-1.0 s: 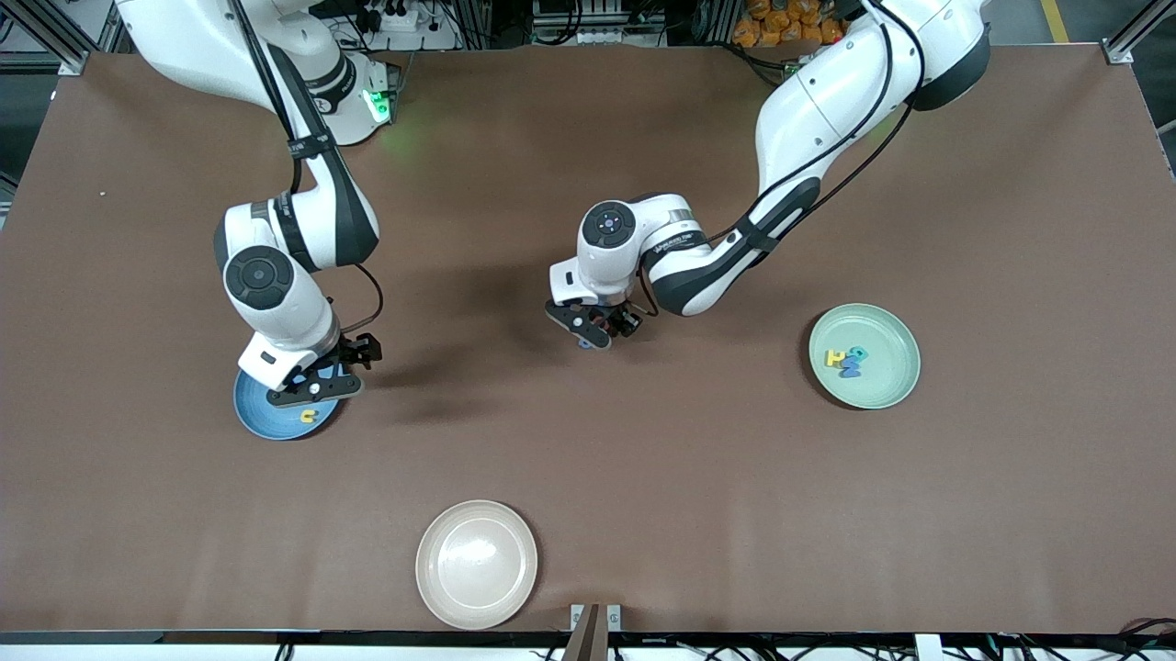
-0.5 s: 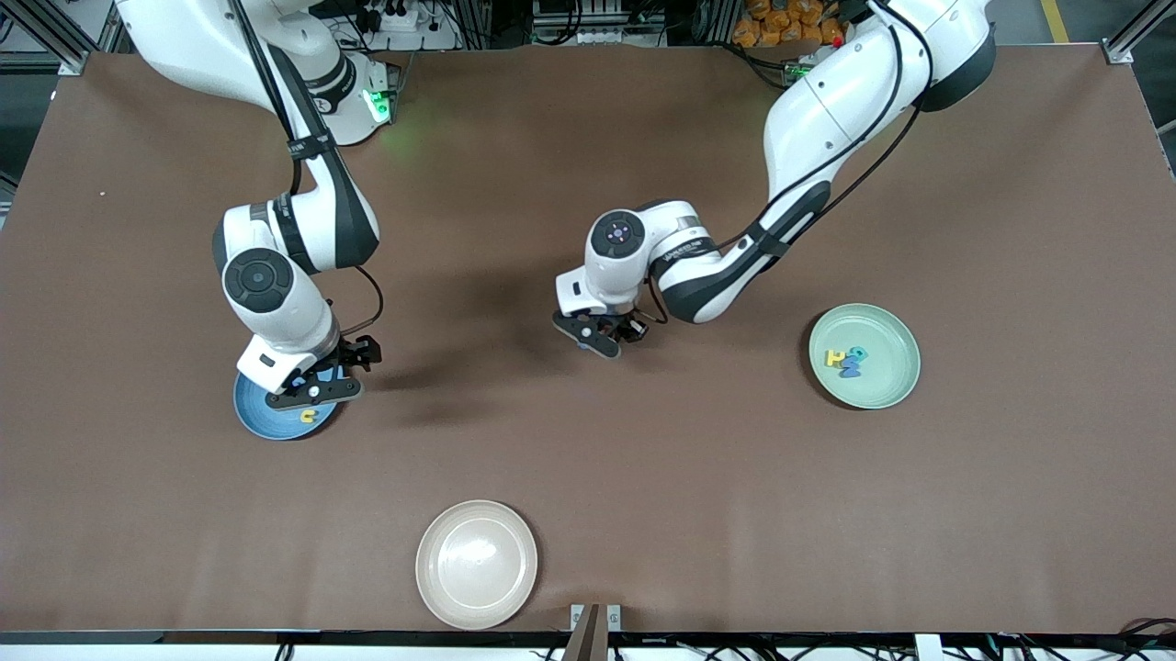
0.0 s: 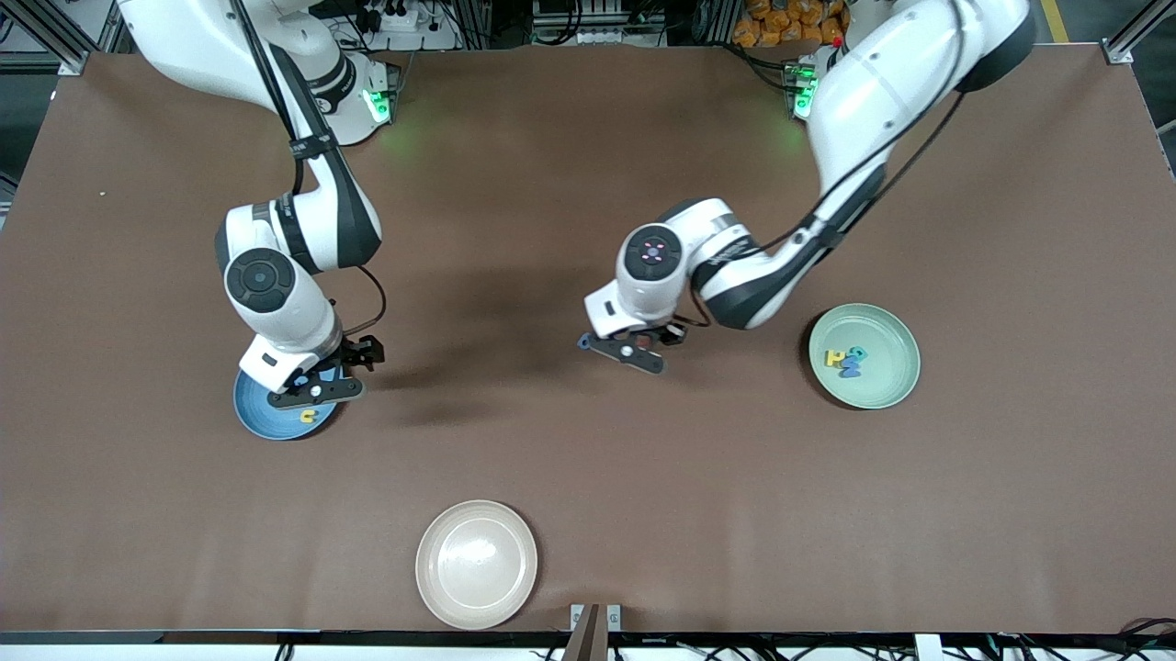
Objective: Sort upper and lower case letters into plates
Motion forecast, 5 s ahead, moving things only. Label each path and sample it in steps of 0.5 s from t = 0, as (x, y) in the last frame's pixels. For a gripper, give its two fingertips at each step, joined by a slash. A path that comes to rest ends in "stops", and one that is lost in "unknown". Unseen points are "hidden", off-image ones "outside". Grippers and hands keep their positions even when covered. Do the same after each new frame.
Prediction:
robot's left gripper: (632, 332)/(649, 339) (722, 354)/(742, 358) (768, 355)/(788, 358) (811, 357)/(831, 358) (843, 350)/(862, 350) (847, 345)/(865, 344) (848, 345)/(870, 344) (836, 353)/(887, 351) (843, 351)/(901, 350) (870, 338)/(935, 335) (881, 327)/(951, 321)
robot's right gripper: (313, 374)/(368, 366) (370, 360)/(423, 358) (453, 345)/(503, 351) (513, 330)/(558, 346) (540, 322)/(580, 345) (559, 327)/(596, 353) (559, 328)/(595, 354) (565, 328)/(601, 353) (580, 337)/(597, 349) (585, 344)/(596, 351) (533, 363)/(546, 370)

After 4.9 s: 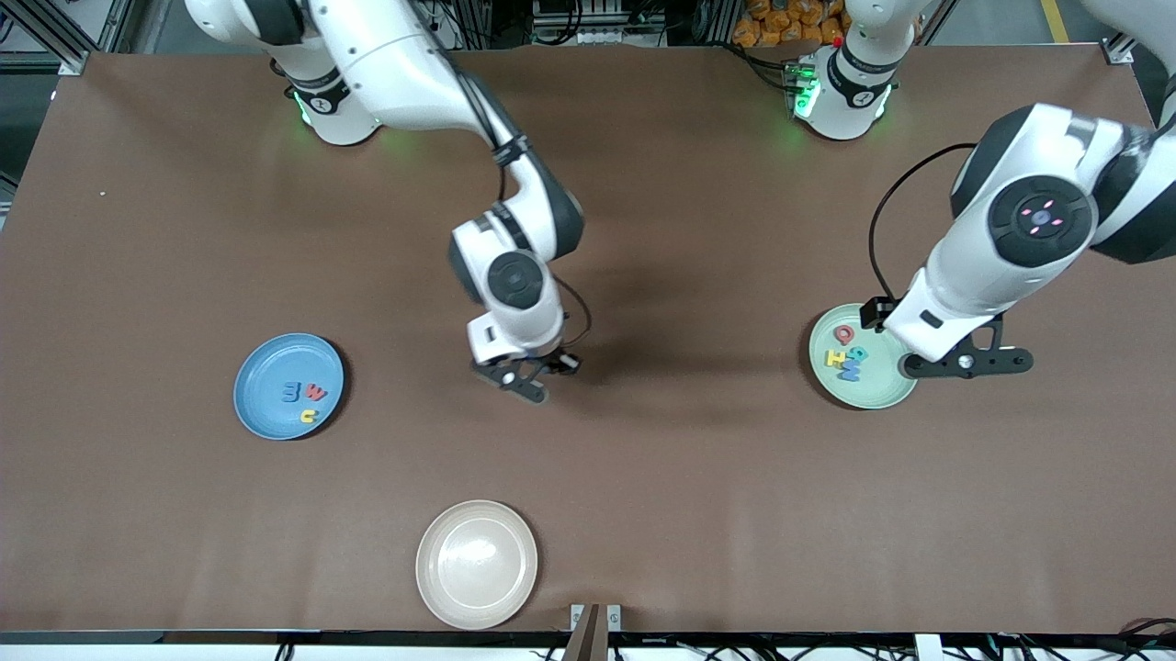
robot's left gripper: (879, 327)/(949, 322) (889, 313)/(962, 305) (911, 301)/(985, 293) (932, 287)/(1007, 278) (952, 282)/(1029, 277) (964, 271)/(1042, 266) (976, 258)/(1056, 254) (984, 244)/(1064, 239) (989, 236)/(1066, 232) stops
robot's right gripper: (541, 361)/(554, 367) (441, 379)/(456, 383) (343, 394)/(359, 396) (253, 398)/(271, 398) (246, 397)/(296, 395) (248, 375)/(301, 373) (234, 343)/(293, 337) (207, 321)/(273, 314) (173, 294)/(244, 286) (115, 253)/(194, 241) (103, 248)/(184, 235)

